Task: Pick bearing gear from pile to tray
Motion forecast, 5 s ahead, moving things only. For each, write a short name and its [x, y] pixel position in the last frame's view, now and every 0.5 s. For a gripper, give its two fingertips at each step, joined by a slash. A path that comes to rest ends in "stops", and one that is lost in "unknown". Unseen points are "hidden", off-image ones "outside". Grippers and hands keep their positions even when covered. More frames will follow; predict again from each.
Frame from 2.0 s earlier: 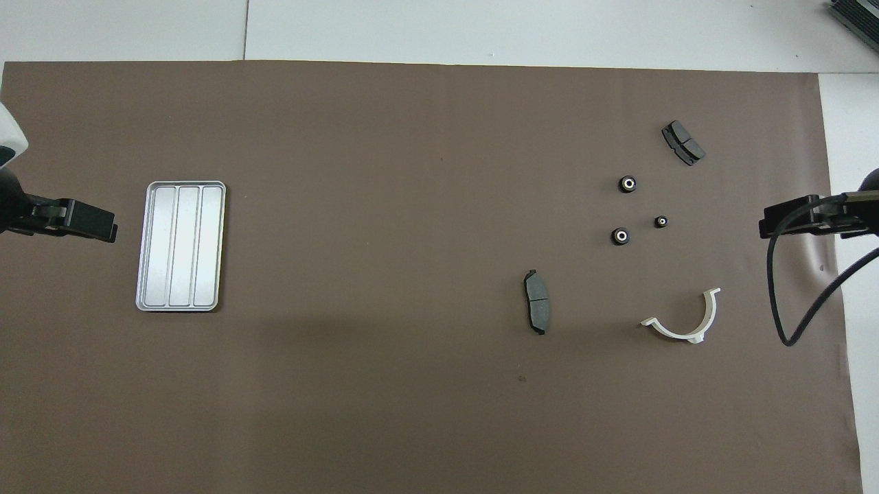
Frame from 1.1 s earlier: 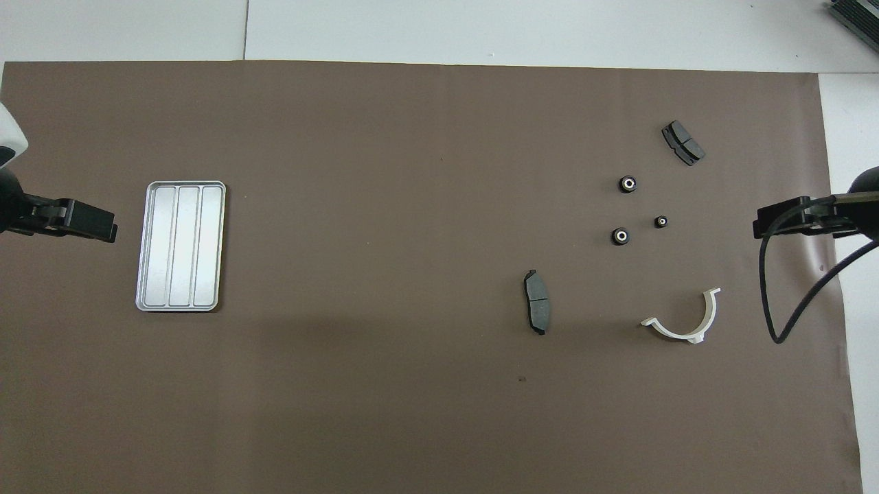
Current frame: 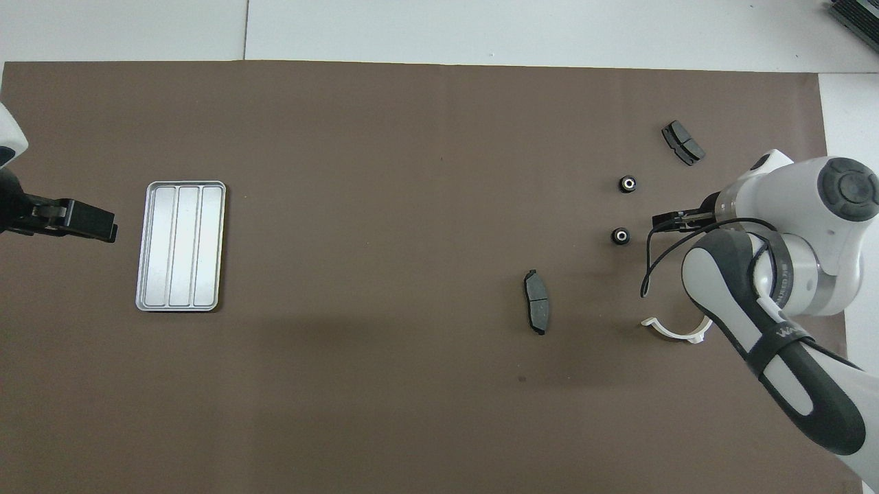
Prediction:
small black bearing gear: hidden hidden [661, 221] [661, 221] [661, 213] [661, 202] [588, 203] [498, 216] [422, 243] hidden hidden
robot's right gripper: [712, 220]/[663, 224] [698, 220]/[651, 223] [682, 220]/[655, 222] [677, 218]/[657, 220] [673, 218]/[660, 219] [676, 210]/[664, 211] [622, 200]/[608, 200] [532, 229]/[518, 227] [462, 253]/[449, 250] [433, 265]/[420, 263] [422, 273]/[410, 271]

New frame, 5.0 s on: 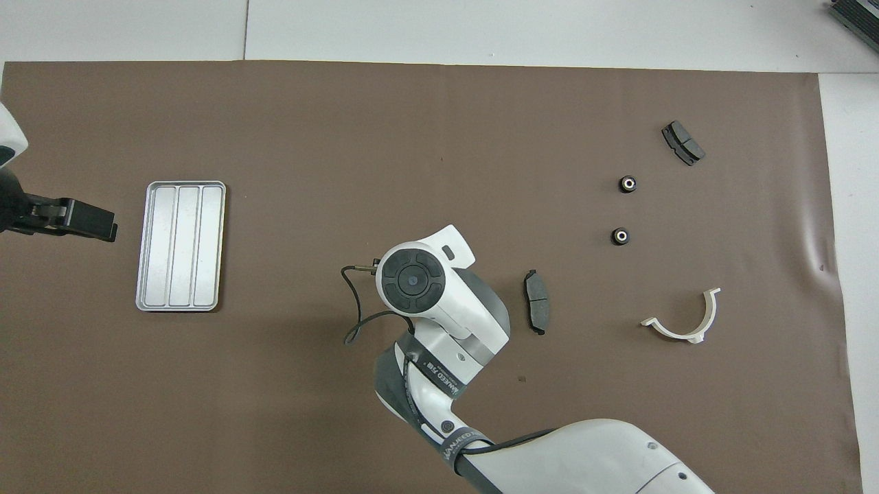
small black bearing gear: hidden [412, 274] [412, 274] [412, 274] [412, 274] [412, 274] hidden hidden hidden [363, 226] [264, 201]
black bearing gear: [619, 236] [619, 236] hidden [619, 236] [619, 236] [619, 236] [619, 236] [619, 236] [612, 226] [547, 213] [416, 228]
robot's left gripper: [107, 231]/[29, 225] [109, 229]/[31, 227] [149, 230]/[74, 229] [296, 235]/[234, 226] [368, 235]/[313, 226] [411, 251]/[362, 243] [426, 266]/[380, 259] [432, 272]/[391, 271] [415, 270]/[403, 270] [348, 238]/[334, 240] [247, 207]/[234, 208]
robot's right gripper: [422, 274]/[410, 271] [447, 259]/[405, 252] [561, 198]/[506, 192] [663, 181]/[614, 196] [646, 221]/[604, 240] [643, 230]/[608, 248] [639, 233]/[611, 247] [632, 236]/[617, 243] [629, 227]/[613, 232] [569, 215]/[550, 216] [454, 239]/[436, 236]

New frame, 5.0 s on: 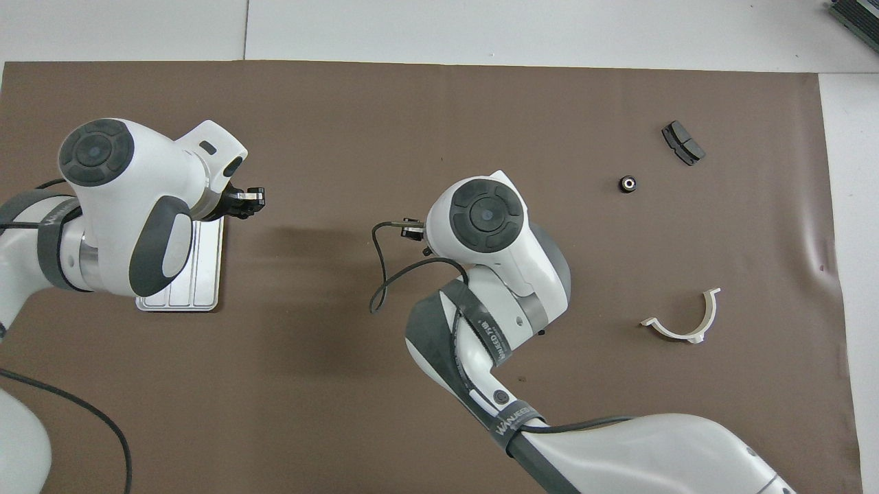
small black bearing gear: [257, 199] [207, 202] [199, 208] [198, 213] [198, 213] hidden [198, 213] stops
robot's left gripper: [243, 207]/[230, 208] [200, 206]/[187, 206] [196, 207]/[184, 206] [203, 204]/[177, 203] [230, 200]/[184, 195] [338, 214]/[295, 212] [403, 225]/[364, 223] [420, 220]/[382, 218] [426, 231]/[390, 228] [427, 241]/[393, 238] [417, 238]/[400, 237]
robot's right gripper: [449, 241]/[431, 238] [428, 242]/[411, 239] [447, 231]/[410, 225] [549, 183]/[495, 182] [639, 158]/[588, 169] [649, 167]/[604, 180] [649, 178]/[611, 188] [647, 186]/[617, 195] [644, 187]/[619, 194] [637, 188]/[622, 192] [621, 187]/[606, 189]

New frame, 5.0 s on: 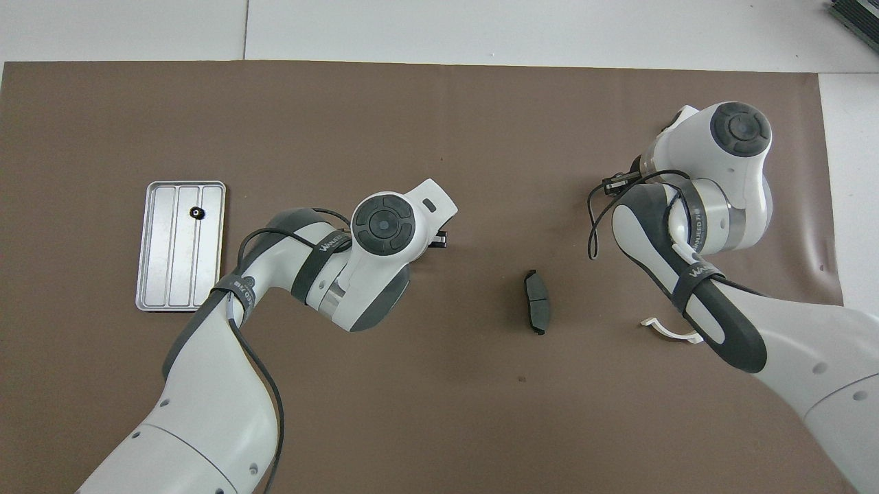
black bearing gear: hidden hidden [280, 224] [216, 242] [193, 258] [192, 262] [192, 262] hidden hidden [192, 262] [192, 262]
black bearing gear: [617, 182] [551, 190] [459, 210] hidden hidden [408, 242] [408, 242] [408, 242] hidden hidden hidden
robot's left gripper: [418, 238]/[400, 237] [367, 232]/[349, 233] [245, 228]/[225, 229] [195, 239]/[177, 240] [195, 259]/[177, 260] [206, 248]/[158, 249] [271, 226]/[218, 221] [381, 236]/[330, 235] [424, 234]/[382, 234] [424, 234]/[386, 234] [421, 240]/[387, 239]
robot's right gripper: [624, 186]/[608, 189] [583, 200]/[566, 200] [472, 227]/[455, 224] [416, 249]/[401, 246] [420, 250]/[392, 245] [484, 206]/[434, 196] [617, 171]/[557, 162] [763, 185]/[691, 176] [873, 225]/[793, 219] [840, 229]/[762, 223] [840, 231]/[763, 225]

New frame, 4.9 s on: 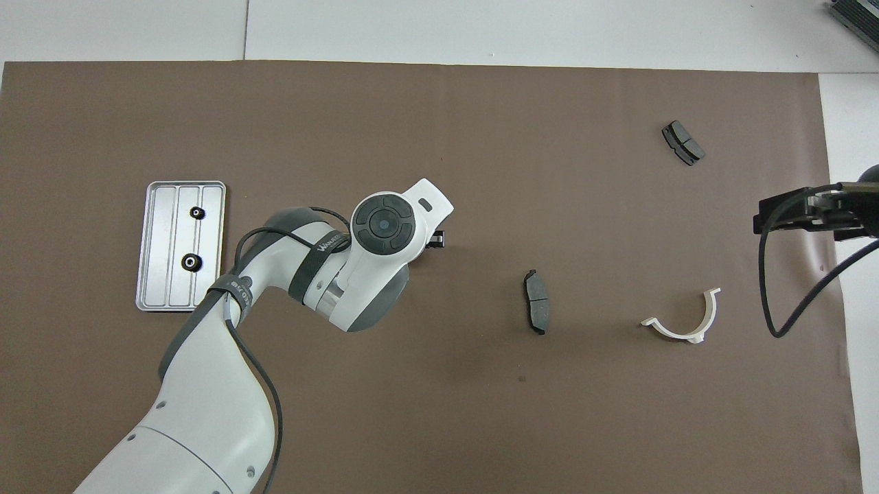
black bearing gear: hidden hidden hidden hidden hidden [288, 233] [201, 225] [180, 227] stops
robot's left gripper: [422, 240]/[386, 239] [418, 237]/[393, 237] [418, 235]/[395, 235] [414, 237]/[397, 237] [388, 236]/[371, 237] [282, 234]/[263, 233] [203, 222]/[183, 221] [178, 224]/[159, 224] [188, 225]/[159, 224] [191, 220]/[139, 215] [139, 206]/[70, 198]

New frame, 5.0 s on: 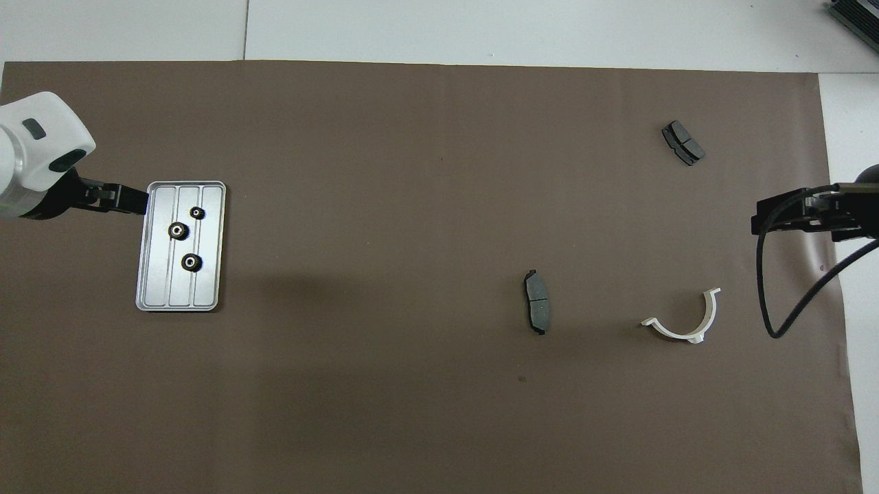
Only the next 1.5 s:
robot's left gripper: [136, 204]/[65, 196] [105, 212]/[27, 205] [111, 237]/[34, 229] [105, 231]/[27, 224]

